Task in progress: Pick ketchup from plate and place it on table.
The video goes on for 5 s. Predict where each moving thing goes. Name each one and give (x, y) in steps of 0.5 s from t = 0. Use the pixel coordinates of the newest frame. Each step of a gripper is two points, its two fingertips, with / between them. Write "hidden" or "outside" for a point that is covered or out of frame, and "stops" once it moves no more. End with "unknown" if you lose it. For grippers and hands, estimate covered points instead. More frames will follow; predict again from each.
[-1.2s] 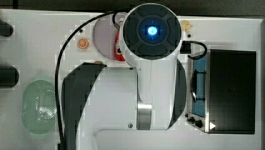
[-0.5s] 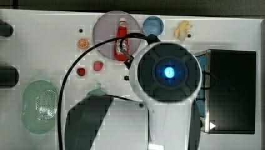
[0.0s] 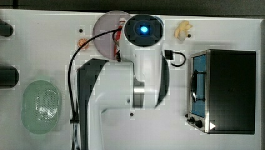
red ketchup bottle: (121, 41) hidden hidden hidden hidden hidden hidden (120, 38) hidden (149, 58) (147, 73)
gripper: (143, 80)/(125, 64) (136, 67)/(118, 58) (139, 48)/(119, 44) (136, 40)/(118, 38) (131, 45)/(114, 44) (130, 43)/(115, 43) (128, 39)/(117, 39) (126, 43)/(115, 42) (133, 28)/(118, 26) (153, 47)/(136, 43) (155, 82)/(141, 77)

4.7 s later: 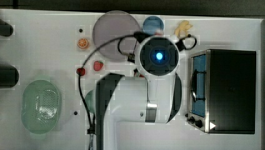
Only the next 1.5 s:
red ketchup bottle: (149, 58) (145, 83) hidden (141, 85)
gripper: (156, 66)/(141, 62) (152, 88)/(139, 85) (148, 93)/(135, 89) (150, 90)/(133, 84)

